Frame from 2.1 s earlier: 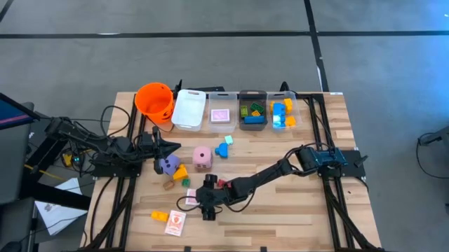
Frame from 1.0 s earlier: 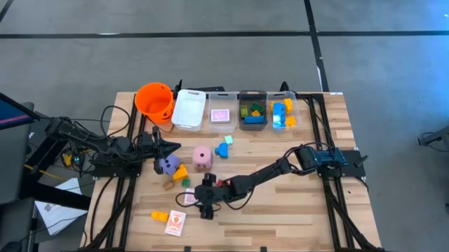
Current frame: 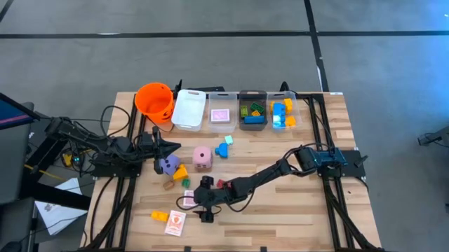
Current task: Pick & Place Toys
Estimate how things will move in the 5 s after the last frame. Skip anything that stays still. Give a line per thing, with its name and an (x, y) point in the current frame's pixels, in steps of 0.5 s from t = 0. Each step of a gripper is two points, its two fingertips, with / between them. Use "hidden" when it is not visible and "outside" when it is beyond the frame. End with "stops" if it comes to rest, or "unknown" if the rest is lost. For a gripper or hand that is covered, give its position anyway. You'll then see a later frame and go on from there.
pink card deck: (193, 198) (194, 197) (194, 197) (194, 197) (194, 197) (194, 197) (194, 197) (194, 197) (196, 192) (200, 185) (209, 151)
robot's right gripper: (193, 211)/(194, 192) (195, 209)/(196, 190) (194, 209)/(195, 190) (193, 206)/(195, 187) (197, 207)/(198, 188) (196, 206)/(199, 187) (196, 207)/(197, 188) (197, 207)/(197, 189) (196, 204)/(197, 190) (201, 192)/(204, 177) (211, 163)/(218, 149)

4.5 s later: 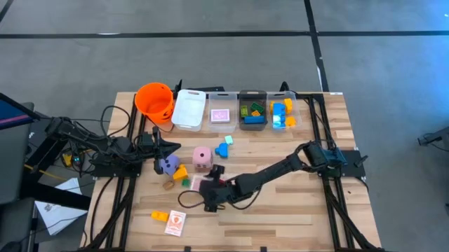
pink card deck: (200, 185) (209, 151) (219, 118) (227, 104) (231, 112) (234, 116) stops
robot's right gripper: (201, 192)/(204, 177) (211, 163)/(218, 149) (215, 126)/(228, 116) (219, 106)/(234, 99) (215, 111)/(228, 101) (215, 158)/(223, 141) (221, 195)/(226, 177) (223, 190)/(228, 174) (225, 185)/(227, 180) (216, 176)/(219, 170) (232, 165)/(236, 159)

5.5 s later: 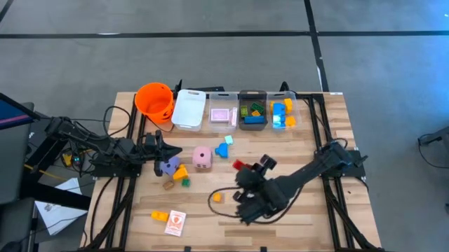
red brick: (241, 167) (264, 136) (258, 117) (257, 99) (249, 101) stops
robot's right gripper: (241, 169)/(246, 163) (264, 136)/(270, 133) (252, 117)/(257, 113) (253, 102)/(259, 99) (243, 110)/(256, 102) (234, 148)/(246, 135) (223, 180)/(231, 163) (217, 197)/(220, 178) (218, 200)/(220, 181) (215, 195)/(219, 177) (214, 205)/(217, 186)

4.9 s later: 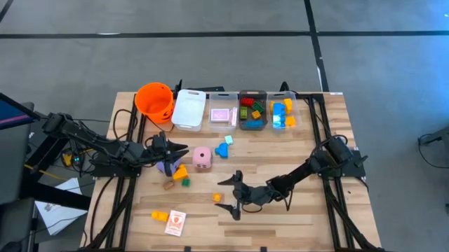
small yellow brick: (217, 197) (217, 197) (217, 197) (217, 197) (217, 197) (217, 197) (217, 197) (228, 172) (245, 131) hidden (255, 120)
robot's left gripper: (188, 147)/(189, 150) (189, 152)/(189, 155) (189, 156)/(189, 160) (189, 158)/(189, 161) (189, 158)/(189, 161) (189, 158)/(189, 161) (189, 158)/(189, 161) (191, 159)/(191, 163) (194, 154)/(194, 157) stops
robot's right gripper: (215, 203)/(218, 183) (206, 216)/(209, 197) (203, 204)/(210, 188) (208, 202)/(215, 186) (211, 204)/(216, 189) (214, 209)/(220, 193) (214, 203)/(218, 194) (218, 185)/(222, 180) (242, 132)/(247, 128) (247, 115)/(257, 110) (233, 147)/(242, 135)

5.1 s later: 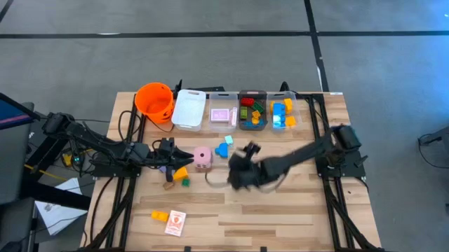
large blue block: (222, 150) (222, 150) (222, 150) (222, 150) (222, 150) (223, 149) (224, 148) (225, 146) (227, 145) (229, 148) (256, 127)
robot's right gripper: (229, 159)/(237, 147) (215, 162)/(225, 154) (216, 156)/(228, 150) (214, 153)/(228, 145) (213, 152)/(227, 144) (216, 151)/(231, 145) (217, 149)/(231, 145) (221, 148)/(229, 146) (224, 149)/(224, 149) (223, 153)/(223, 152) (235, 136)/(235, 136)

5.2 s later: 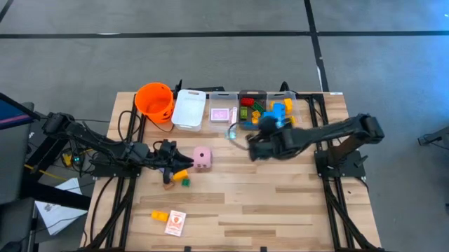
large blue block: (269, 118) (289, 100) (286, 107) hidden hidden (288, 112) stops
robot's left gripper: (194, 161)/(193, 165) (194, 161)/(193, 165) (194, 162)/(193, 165) (194, 162)/(193, 165) (194, 162)/(193, 165) (194, 161)/(193, 165) (193, 156)/(192, 161) (192, 155)/(192, 162) (179, 157)/(180, 171) (173, 160)/(174, 173) (177, 165)/(179, 178)
robot's right gripper: (261, 121)/(261, 121) (282, 104)/(282, 104) (280, 109)/(281, 109) (276, 114)/(282, 109) (265, 122)/(275, 115) (247, 176)/(257, 166) (220, 199)/(227, 188) (199, 212)/(201, 199) (196, 209)/(196, 196) stops

